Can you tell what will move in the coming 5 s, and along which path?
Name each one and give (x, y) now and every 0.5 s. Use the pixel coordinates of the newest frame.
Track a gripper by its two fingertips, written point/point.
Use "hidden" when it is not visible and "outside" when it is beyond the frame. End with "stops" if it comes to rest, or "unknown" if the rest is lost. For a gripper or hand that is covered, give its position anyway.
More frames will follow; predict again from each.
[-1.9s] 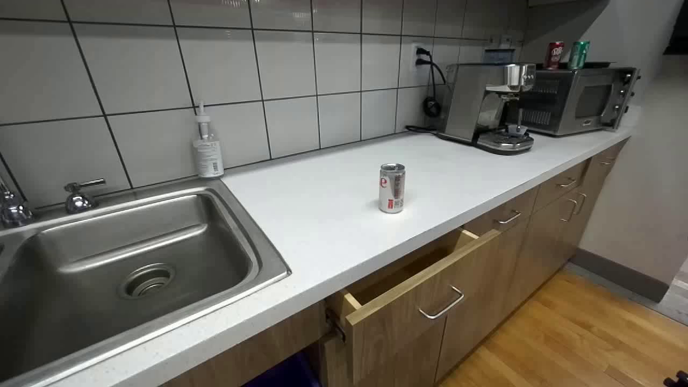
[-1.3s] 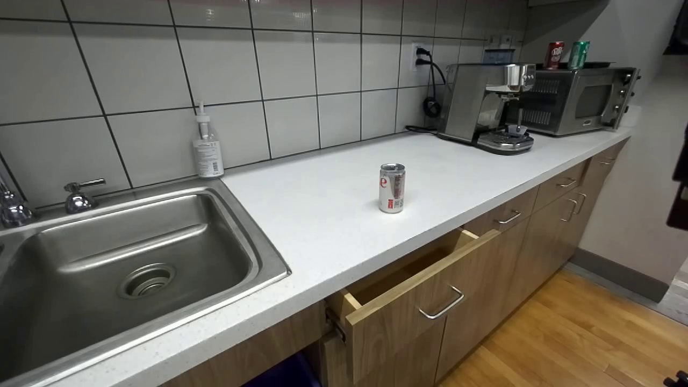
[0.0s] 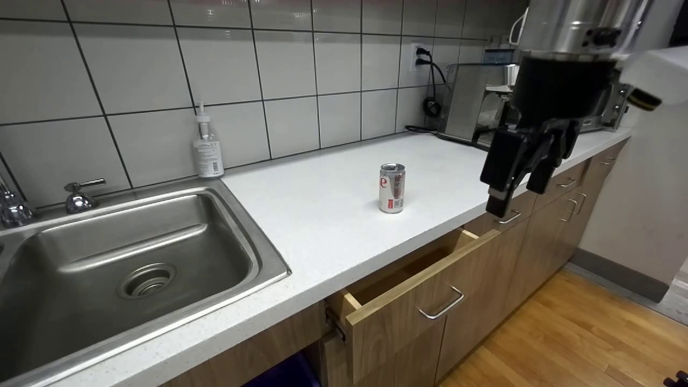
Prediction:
gripper: (531, 190)/(497, 212) (506, 200)/(473, 219) (503, 200)/(471, 219) (497, 202)/(466, 222) (482, 215)/(455, 236) (466, 223)/(439, 243) (455, 232)/(429, 252) (446, 239)/(420, 261) (439, 245)/(414, 266) (432, 246)/(407, 268) (427, 253)/(403, 275)

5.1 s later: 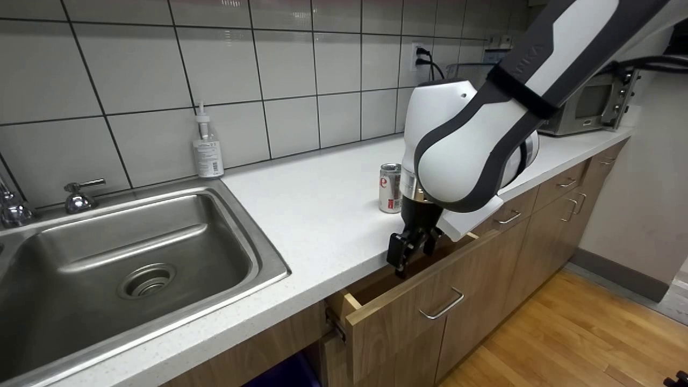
wooden drawer with metal handle: (387, 272) (387, 272) (387, 272) (387, 272) (388, 272) (392, 276) (398, 281) (409, 289) (420, 298) (431, 306) (440, 313)
gripper: (426, 254)/(402, 276) (424, 256)/(400, 278) (426, 259)/(401, 281) (428, 262)/(402, 283) (431, 265)/(403, 284) (435, 268)/(408, 288) (443, 274)/(416, 294) (454, 284)/(426, 307) (463, 298)/(433, 323) (476, 308)/(447, 335) (487, 316)/(459, 345)

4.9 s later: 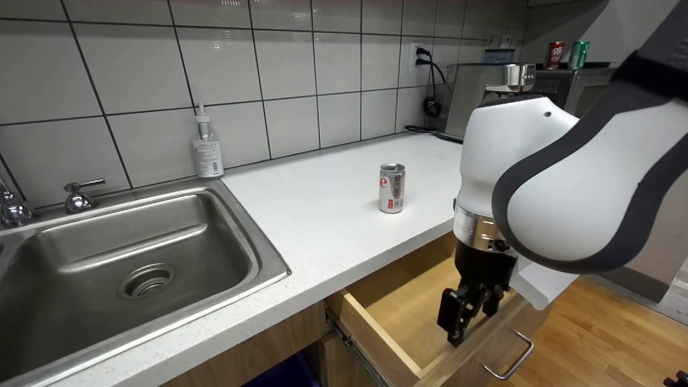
gripper: (485, 315)/(456, 343) (490, 318)/(461, 348) (484, 303)/(452, 330) (485, 268)/(451, 290) (485, 227)/(450, 241) (482, 213)/(447, 225) (480, 208)/(445, 219) (473, 178)/(439, 187) (464, 160)/(431, 168) (446, 156)/(414, 163) (430, 153)/(399, 161)

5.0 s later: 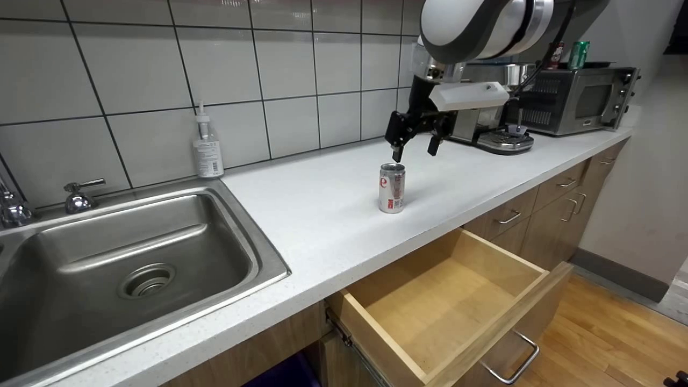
silver soda can: (391, 188) (391, 188) (391, 188) (391, 188) (391, 188) (391, 188) (391, 188) (391, 188) (393, 187) (394, 181) (401, 178)
gripper: (430, 153)/(399, 161) (421, 145)/(390, 153) (417, 144)/(386, 151) (417, 144)/(386, 151) (412, 159)/(381, 167) (407, 169)/(377, 179) (405, 172)/(375, 182) (401, 175)/(382, 183) (402, 175)/(383, 182) (402, 166)/(384, 175) (409, 163)/(392, 174)

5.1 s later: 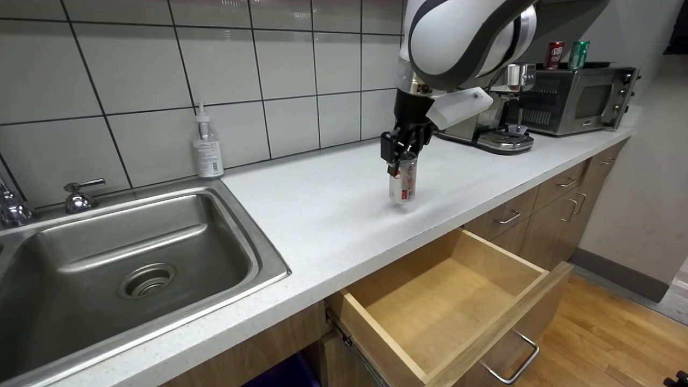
silver soda can: (402, 177) (409, 183) (413, 196) (421, 210) (427, 228) (434, 245) (442, 261) (441, 276) (433, 284) (423, 286) (421, 287)
gripper: (410, 163)/(394, 173) (417, 168)/(401, 179) (421, 179)/(403, 189) (428, 192)/(410, 203) (436, 210)/(418, 222) (443, 227)/(424, 241) (451, 242)/(433, 257) (448, 257)/(430, 272) (441, 265)/(422, 279) (431, 267)/(412, 281) (428, 269)/(409, 283)

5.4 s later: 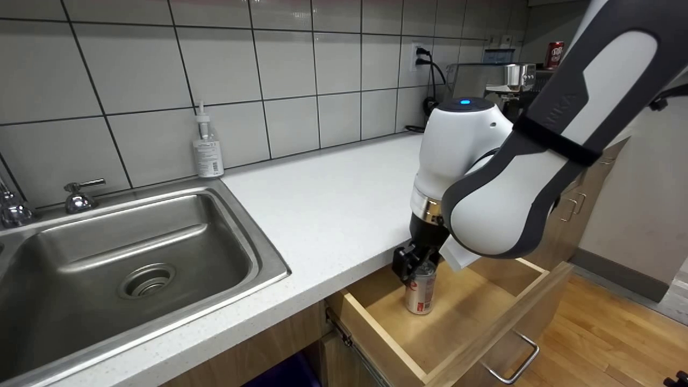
gripper: (430, 266)/(407, 282) (429, 258)/(400, 278) (431, 256)/(402, 277) (440, 258)/(410, 279) (441, 259)/(411, 281) (447, 271)/(417, 295) (463, 280)/(434, 306) (478, 287)/(450, 316) (496, 295)/(473, 326) (509, 304)/(488, 338) (509, 305)/(488, 339)

